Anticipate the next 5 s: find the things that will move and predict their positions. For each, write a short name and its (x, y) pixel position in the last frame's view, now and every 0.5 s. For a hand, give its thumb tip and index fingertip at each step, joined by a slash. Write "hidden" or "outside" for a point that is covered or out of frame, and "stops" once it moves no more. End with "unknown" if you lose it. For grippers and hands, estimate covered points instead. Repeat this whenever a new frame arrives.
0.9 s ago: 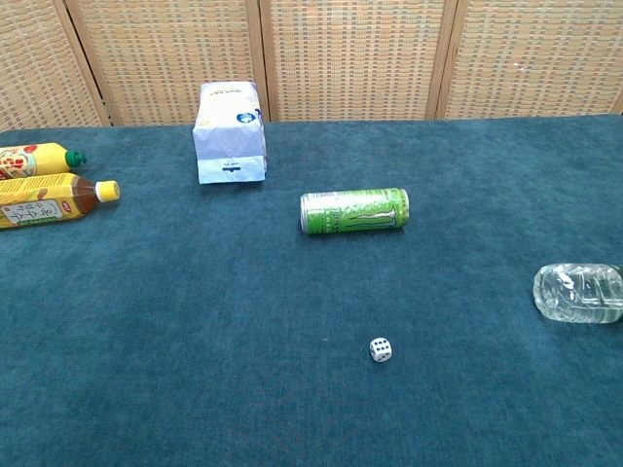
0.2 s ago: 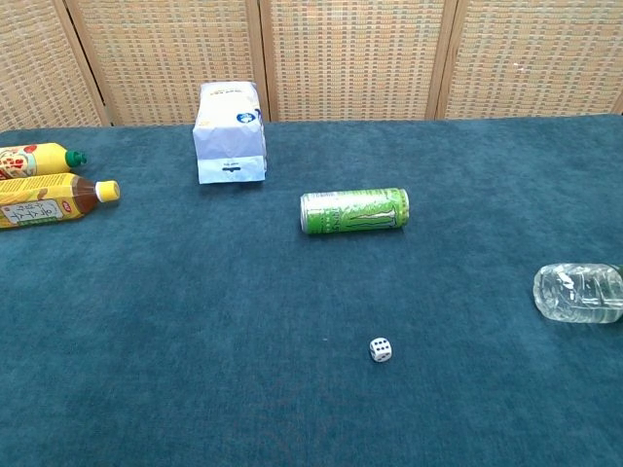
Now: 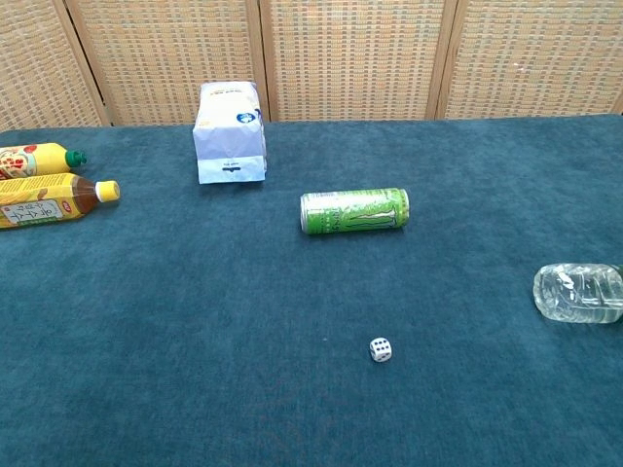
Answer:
silver and black robot hand: outside outside outside (591, 409)/(535, 334) (516, 402)/(468, 335) (451, 387)/(408, 324) (409, 375)/(375, 320) (383, 362)/(355, 313) (377, 356)/(356, 316) (385, 364)/(366, 326) (387, 367)/(369, 329)

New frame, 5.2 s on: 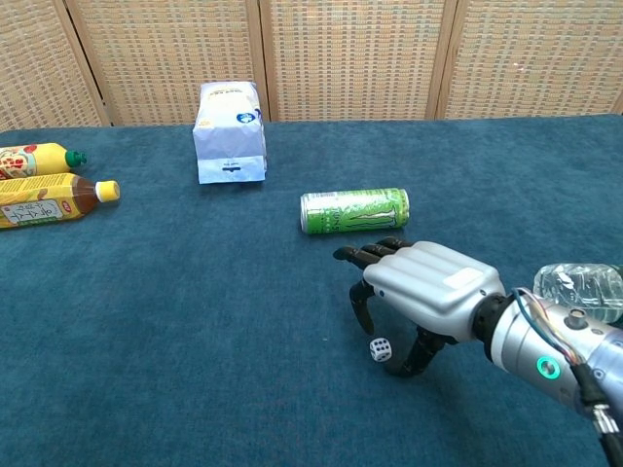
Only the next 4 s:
small white die: (381, 349) (381, 349) (381, 351) (379, 338) (384, 303) (402, 269) (379, 352) (381, 375) (383, 375)
silver and black robot hand: (388, 368)/(370, 331) (392, 366)/(378, 332) (390, 366)/(382, 340) (386, 351)/(379, 327) (404, 289)/(392, 260) (450, 188)/(429, 147) (499, 186)/(472, 140) outside outside

